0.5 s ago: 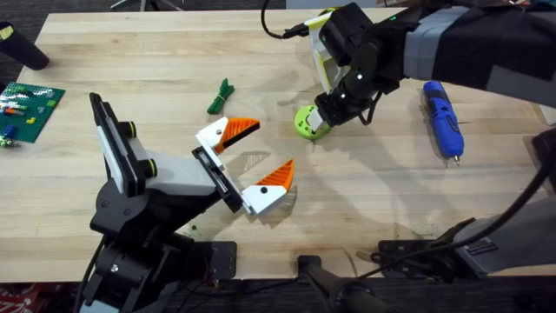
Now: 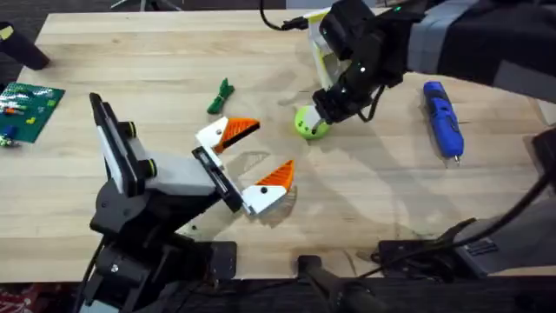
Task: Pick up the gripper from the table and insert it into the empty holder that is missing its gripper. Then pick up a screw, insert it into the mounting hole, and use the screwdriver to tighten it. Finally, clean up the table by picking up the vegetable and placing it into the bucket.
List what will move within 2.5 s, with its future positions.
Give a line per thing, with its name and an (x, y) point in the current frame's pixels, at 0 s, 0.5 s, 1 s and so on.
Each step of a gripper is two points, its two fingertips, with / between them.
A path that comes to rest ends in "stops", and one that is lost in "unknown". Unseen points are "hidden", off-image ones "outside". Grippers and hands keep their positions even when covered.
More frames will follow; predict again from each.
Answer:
right gripper: (312, 126)/(308, 115) (311, 123)/(308, 111) (303, 137)/(305, 123) (301, 136)/(304, 123) (301, 135)/(304, 123) (304, 131)/(305, 126)

